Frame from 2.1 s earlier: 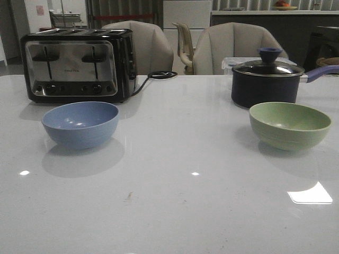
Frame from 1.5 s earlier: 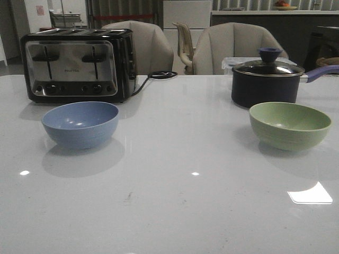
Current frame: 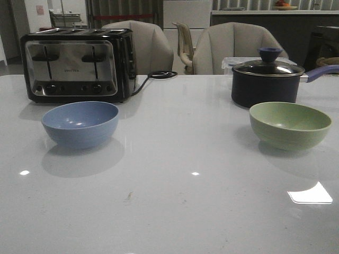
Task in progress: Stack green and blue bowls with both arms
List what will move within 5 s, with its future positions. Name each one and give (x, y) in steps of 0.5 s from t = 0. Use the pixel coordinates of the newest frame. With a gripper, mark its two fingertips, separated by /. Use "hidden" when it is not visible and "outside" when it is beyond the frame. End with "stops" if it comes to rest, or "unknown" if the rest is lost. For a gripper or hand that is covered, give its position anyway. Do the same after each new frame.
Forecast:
green bowl: (290, 126) (290, 126) (290, 126) (282, 119) (261, 101) (225, 102) (167, 152) (163, 162) stops
robot's left gripper: outside outside outside outside outside outside outside outside outside outside outside/(11, 70)
robot's right gripper: outside outside outside (307, 123)/(337, 127) (316, 124)/(326, 125) (240, 101)/(249, 101) (190, 149)/(199, 148) (176, 112)/(199, 109) (260, 55)/(286, 49) outside outside

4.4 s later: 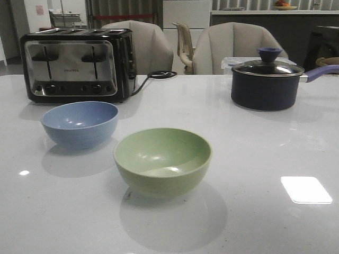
blue bowl: (80, 125) (80, 125) (80, 125) (80, 125) (73, 85) (126, 70) (158, 121) (163, 145) stops
robot's left gripper: outside outside (32, 100)/(64, 103) (53, 129)/(68, 131) (47, 86)/(54, 86) (89, 51)/(96, 51) (134, 112)/(141, 114) (134, 134)/(147, 137) (117, 55)/(142, 58) outside outside

